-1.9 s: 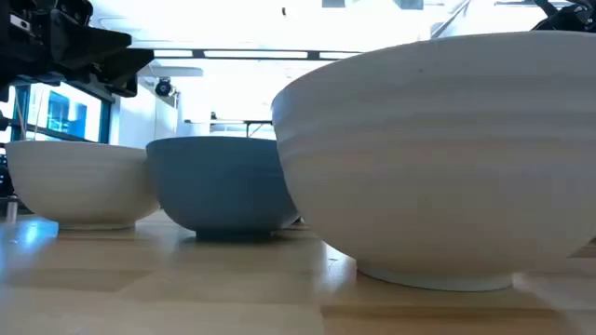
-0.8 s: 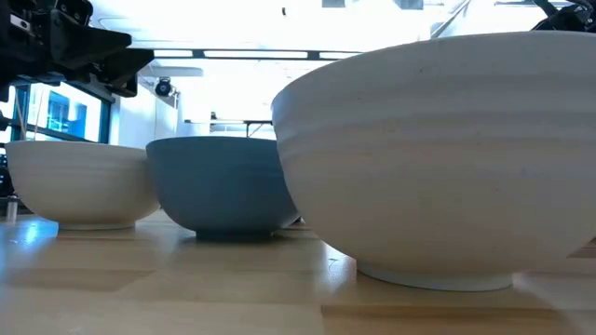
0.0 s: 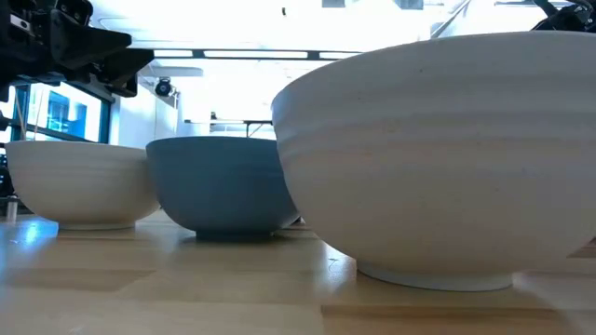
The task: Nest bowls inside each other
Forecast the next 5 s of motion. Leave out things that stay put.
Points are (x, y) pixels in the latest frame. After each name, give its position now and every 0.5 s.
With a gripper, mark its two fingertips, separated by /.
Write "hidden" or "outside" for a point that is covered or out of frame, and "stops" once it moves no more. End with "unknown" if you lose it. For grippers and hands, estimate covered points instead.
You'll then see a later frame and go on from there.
robot's left gripper: (151, 54)/(129, 42) (151, 54)/(129, 42) (151, 54)/(129, 42) (154, 39)/(135, 25) (153, 40)/(133, 22) (151, 38)/(130, 19) (151, 38)/(130, 19) (152, 38)/(131, 19) (152, 38)/(131, 19) (153, 39)/(133, 21) (164, 64)/(150, 47)
robot's right gripper: (485, 100)/(473, 110) (485, 101)/(473, 110) (485, 101)/(473, 110) (485, 101)/(473, 110) (485, 101)/(473, 110) (482, 87)/(471, 101) (479, 67)/(469, 86) (472, 74)/(465, 93) (472, 84)/(466, 102) (494, 69)/(481, 88) (466, 49)/(454, 63)

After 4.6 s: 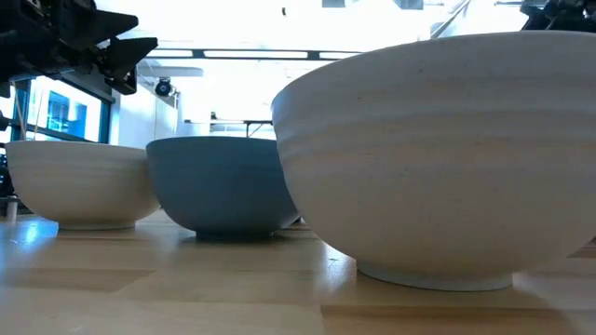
robot's left gripper: (156, 42)/(137, 24) (167, 73)/(154, 58) (188, 59)/(175, 43) (208, 68)/(198, 56) (199, 67)/(188, 56) (203, 58)/(193, 46) (203, 58)/(193, 46) (203, 59)/(193, 47) stops
robot's right gripper: (494, 67)/(482, 85) (459, 53)/(448, 66) (439, 44)/(433, 51) (478, 105)/(476, 106) (499, 112)/(503, 114) (516, 152)/(524, 151) (519, 166)/(527, 166) (508, 183)/(517, 182) (502, 194)/(510, 193) (500, 194)/(504, 194) (498, 194)/(498, 194)

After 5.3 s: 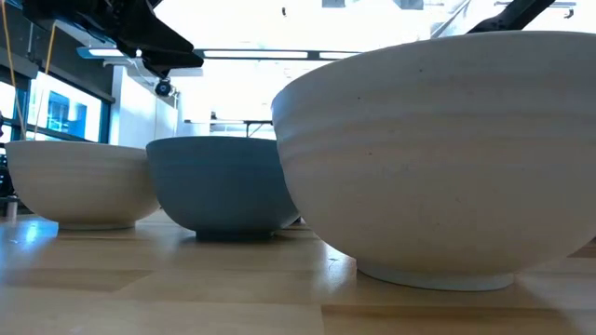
robot's left gripper: (201, 62)/(191, 50) (201, 62)/(191, 50) (201, 63)/(191, 51) (201, 63)/(191, 51) (200, 65)/(189, 53) (196, 71)/(185, 60) (194, 74)/(183, 63) (191, 79)/(180, 68) (195, 80)/(186, 70) (195, 80)/(187, 71) (204, 100)/(206, 93)
robot's right gripper: (500, 191)/(500, 191) (498, 155)/(498, 155) (474, 128)/(474, 128) (447, 114)/(447, 114) (430, 123)/(430, 123) (410, 131)/(410, 131) (416, 155)/(416, 155) (414, 165)/(416, 167) (404, 129)/(406, 135) (408, 162)/(412, 164) (406, 177)/(409, 178)

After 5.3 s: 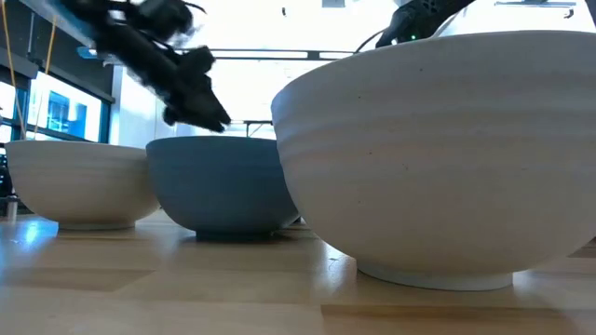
dark grey bowl: hidden hidden hidden hidden hidden hidden (414, 51) (408, 46) (396, 73) hidden hidden
robot's left gripper: (226, 132)/(232, 126) (251, 151)/(255, 148) (242, 149)/(246, 146) (243, 148)/(246, 146) (235, 156)/(238, 153) (240, 159)/(245, 151) (238, 187)/(243, 180) (244, 185)/(249, 178) stops
robot's right gripper: (404, 177)/(408, 179) (412, 178)/(414, 180) (418, 197)/(420, 200) (419, 196)/(419, 196) (427, 175)/(427, 175) (425, 128)/(425, 128) (414, 95)/(414, 95) (402, 100)/(402, 100) (398, 128)/(398, 128) (401, 134)/(401, 134) (425, 163)/(425, 163)

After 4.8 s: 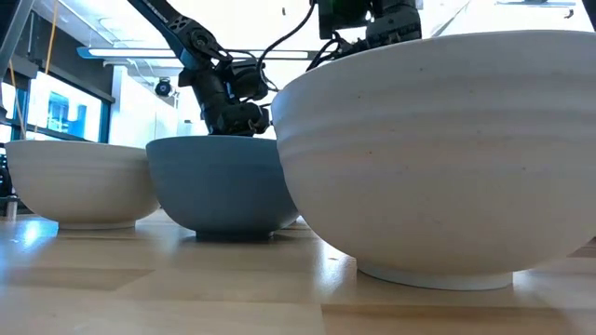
black bowl: hidden hidden hidden hidden hidden hidden (279, 131) (312, 90) (345, 49) (366, 47) (380, 52)
robot's left gripper: (244, 184)/(249, 178) (244, 184)/(248, 178) (243, 184)/(248, 178) (243, 184)/(248, 178) (244, 183)/(247, 179) (245, 180)/(245, 180) (268, 113)/(268, 113) (290, 59)/(290, 59) (335, 68)/(335, 68) (355, 79)/(355, 79) (369, 95)/(369, 95)
robot's right gripper: (404, 144)/(404, 144) (410, 170)/(410, 170) (393, 173)/(393, 173) (389, 171)/(392, 174) (370, 113)/(373, 118) (378, 36)/(381, 44) (434, 38)/(436, 40) (453, 55)/(457, 57) (463, 93)/(466, 96) (503, 100)/(506, 108) (553, 105)/(554, 115)

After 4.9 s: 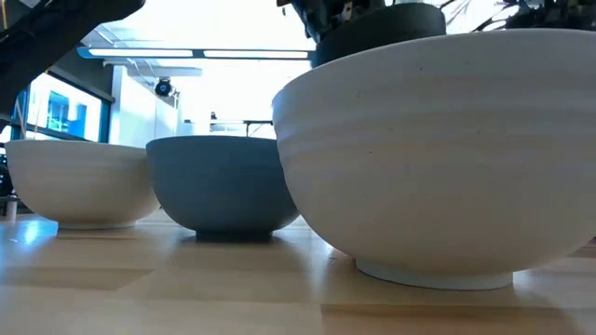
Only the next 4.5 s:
blue-grey bowl: (226, 186) (226, 186) (221, 186) (217, 186) stops
robot's left gripper: (367, 90)/(367, 90) (376, 115)/(376, 115) (357, 138)/(357, 138) (341, 145)/(341, 145) (338, 149)/(338, 148) (351, 133)/(354, 122) (337, 96)/(338, 83) (301, 77)/(301, 65) (274, 8)/outside outside
robot's right gripper: (547, 104)/(548, 114) (554, 104)/(555, 114) (555, 103)/(556, 113) (562, 102)/(562, 113) (562, 102)/(562, 113) (562, 102)/(563, 113) (582, 110)/(583, 119) (575, 138)/(575, 146) (570, 163)/(567, 167) (544, 179)/(539, 180)

